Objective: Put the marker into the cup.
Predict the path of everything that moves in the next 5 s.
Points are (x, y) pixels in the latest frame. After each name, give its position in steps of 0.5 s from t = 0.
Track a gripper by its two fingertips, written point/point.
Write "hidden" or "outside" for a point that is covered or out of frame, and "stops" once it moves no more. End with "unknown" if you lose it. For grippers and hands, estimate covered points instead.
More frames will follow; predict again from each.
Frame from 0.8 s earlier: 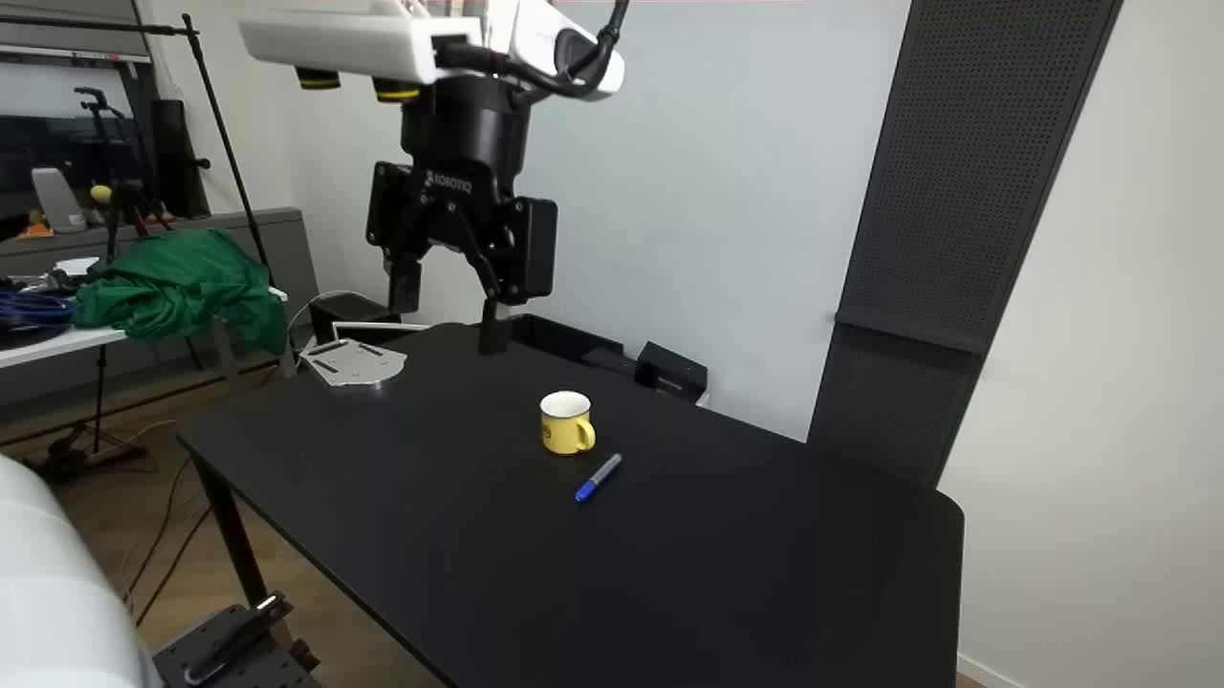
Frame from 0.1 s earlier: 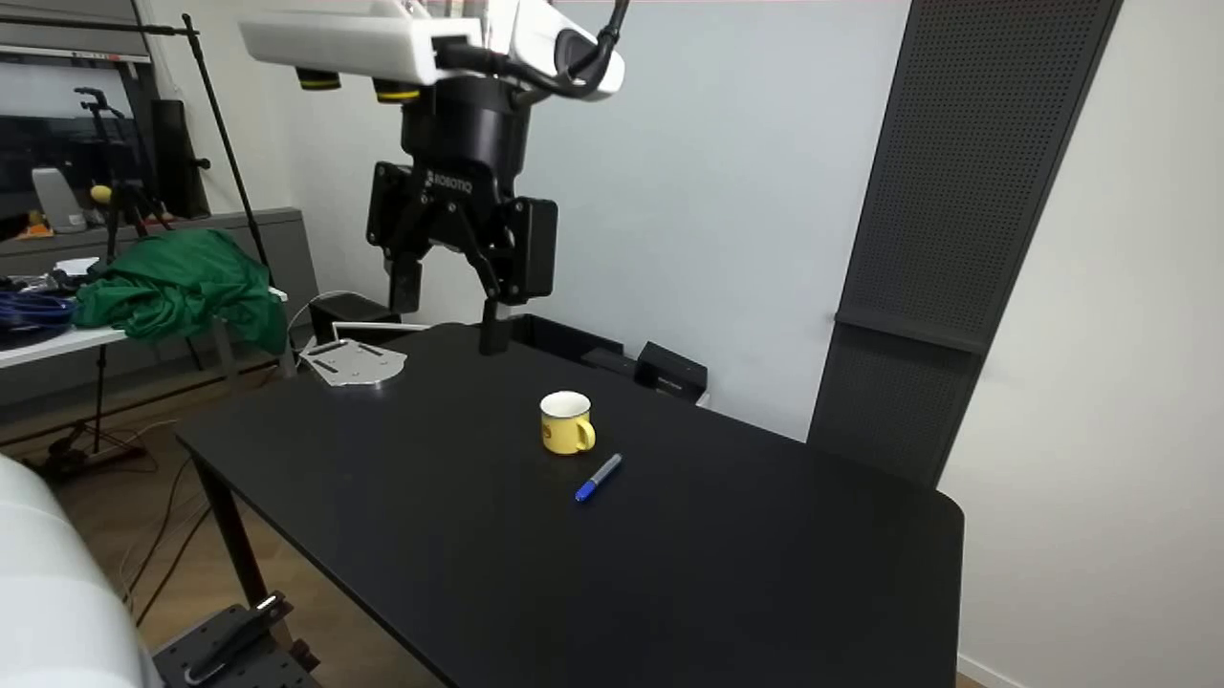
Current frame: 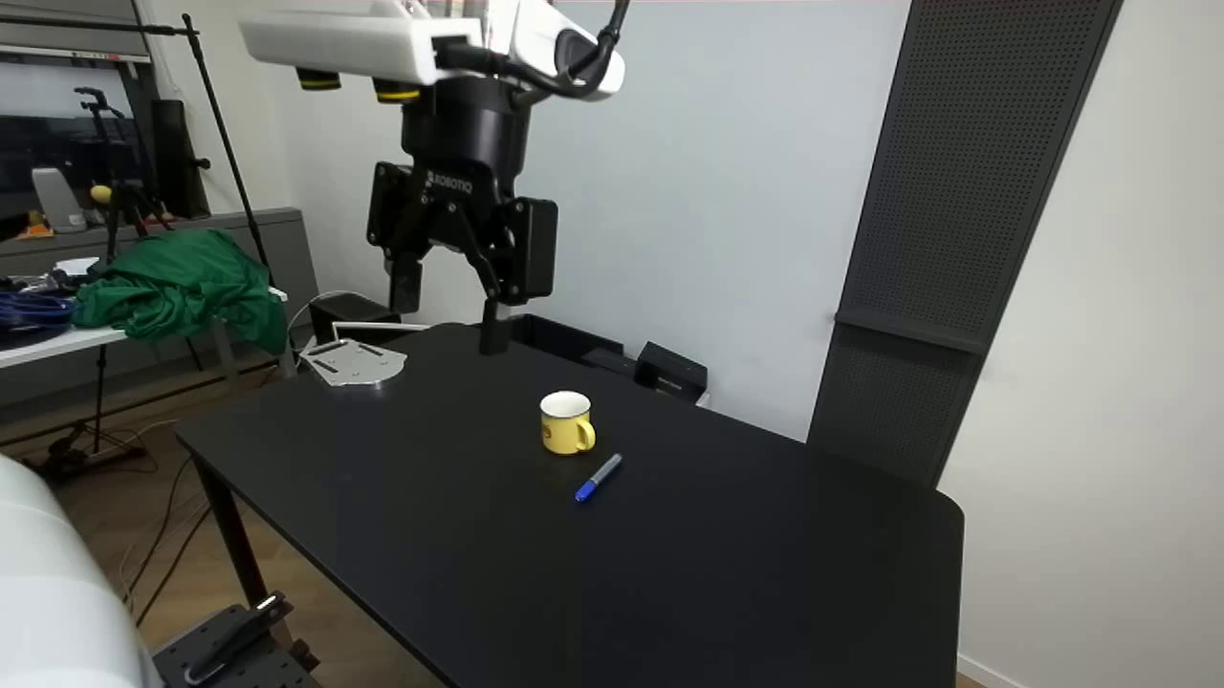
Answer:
gripper: (494, 348)/(412, 312) (615, 340)/(535, 316) (681, 349)/(609, 336) (670, 352)/(604, 338) (654, 374)/(590, 363) (643, 417)/(590, 403) (631, 429)/(582, 413) (639, 448)/(588, 436) (632, 463)/(585, 449) (626, 474)/(581, 457) (615, 484)/(591, 474)

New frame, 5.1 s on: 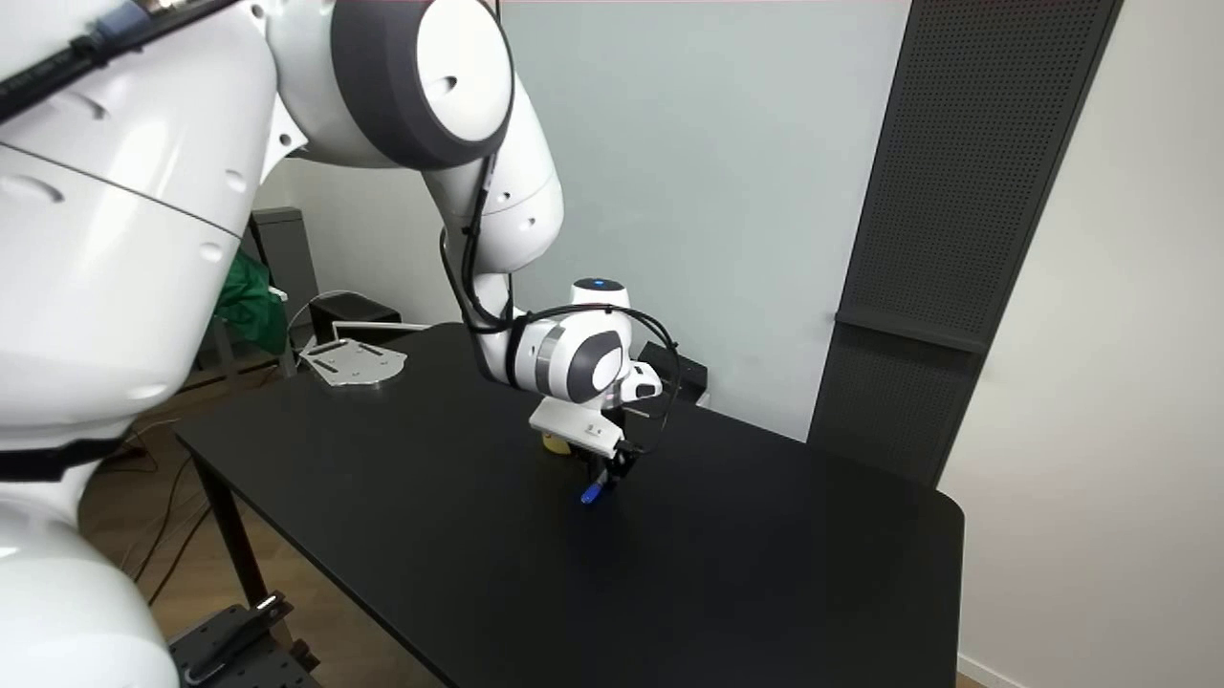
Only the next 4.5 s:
blue and grey marker: (602, 480) (604, 464) (591, 424) (554, 387) (549, 375) (553, 387) (559, 396) (562, 400) (563, 411) (564, 420)
gripper: (612, 486)/(594, 479) (608, 479)/(598, 475) (593, 431)/(583, 429) (553, 397)/(542, 394) (545, 386)/(534, 381) (550, 397)/(539, 393) (557, 405)/(546, 401) (560, 407)/(549, 403) (571, 406)/(546, 398) (586, 398)/(541, 383)

